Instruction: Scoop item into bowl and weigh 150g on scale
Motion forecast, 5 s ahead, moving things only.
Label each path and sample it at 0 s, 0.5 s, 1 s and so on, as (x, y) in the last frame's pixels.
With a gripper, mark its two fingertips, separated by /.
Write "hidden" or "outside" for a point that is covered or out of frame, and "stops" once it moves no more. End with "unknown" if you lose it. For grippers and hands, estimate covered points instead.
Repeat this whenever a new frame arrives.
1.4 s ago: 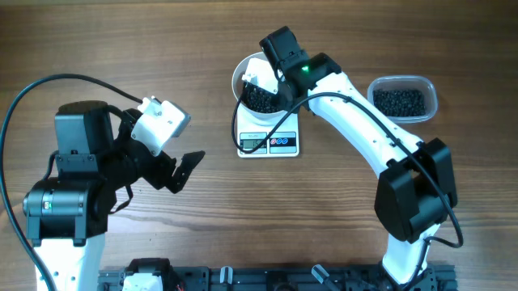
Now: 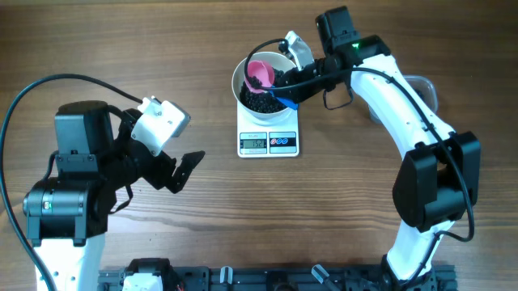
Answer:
pink scoop with blue handle: (270, 83) (317, 78) (363, 72) (407, 77) hidden (345, 23) (319, 45) (277, 82) hidden hidden hidden
robot's right gripper: (275, 92)/(276, 92) (271, 78)/(271, 77) (313, 48)/(313, 48) (416, 93)/(417, 93) (425, 99)/(425, 99) (399, 61)/(400, 61) (290, 80)/(290, 79) (288, 87)/(288, 86) (286, 74)/(287, 74) (285, 75)/(285, 74) (278, 88)/(278, 87)

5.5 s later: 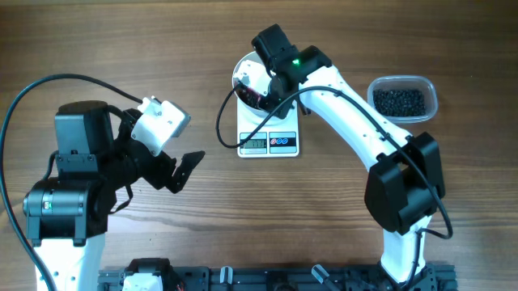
pink scoop with blue handle: (263, 98) (265, 95) (278, 82) (279, 80) (279, 77) (279, 74) (278, 74) (277, 74) (292, 74) (350, 77) (400, 84)
robot's right gripper: (271, 100)/(271, 100) (274, 103)/(275, 102) (286, 90)/(287, 90) (287, 85)/(287, 84) (291, 82)/(291, 81) (288, 81)/(289, 81) (286, 82)/(286, 81) (284, 82)/(285, 82) (296, 83)/(297, 83) (359, 80)/(360, 80) (418, 101)/(419, 101)

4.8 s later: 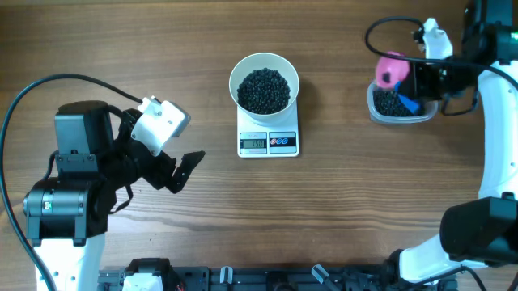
pink scoop with blue handle: (398, 80) (402, 90) (406, 101) (410, 105) (415, 127) (392, 136) (362, 141) (345, 148) (346, 154) stops
robot's right gripper: (400, 90)/(401, 90) (430, 113)/(431, 113) (421, 100)/(422, 99) (417, 92)/(418, 92) (428, 149)/(429, 150) (354, 143)/(354, 143) (346, 148)/(346, 148) (347, 159)/(351, 163) (346, 147)/(368, 168) (386, 97)/(421, 98) (387, 111)/(434, 100)

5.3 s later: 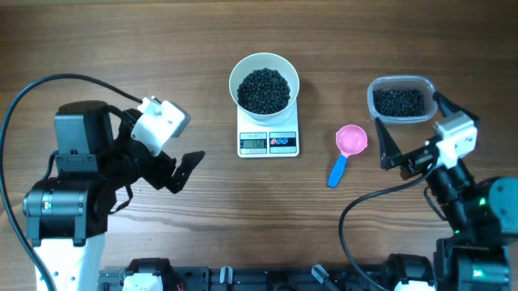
robot's left gripper: (166, 122)/(203, 154) (165, 122)/(203, 154) (165, 122)/(203, 154) (166, 122)/(203, 154) (166, 122)/(203, 154) (166, 123)/(203, 155) (135, 161)/(186, 180) (139, 162)/(186, 172) (147, 147)/(190, 152) (149, 154)/(190, 155) (150, 154)/(190, 155)
robot's right gripper: (378, 118)/(434, 94) (367, 149)/(420, 128) (355, 157)/(401, 139) (361, 155)/(406, 143) stops

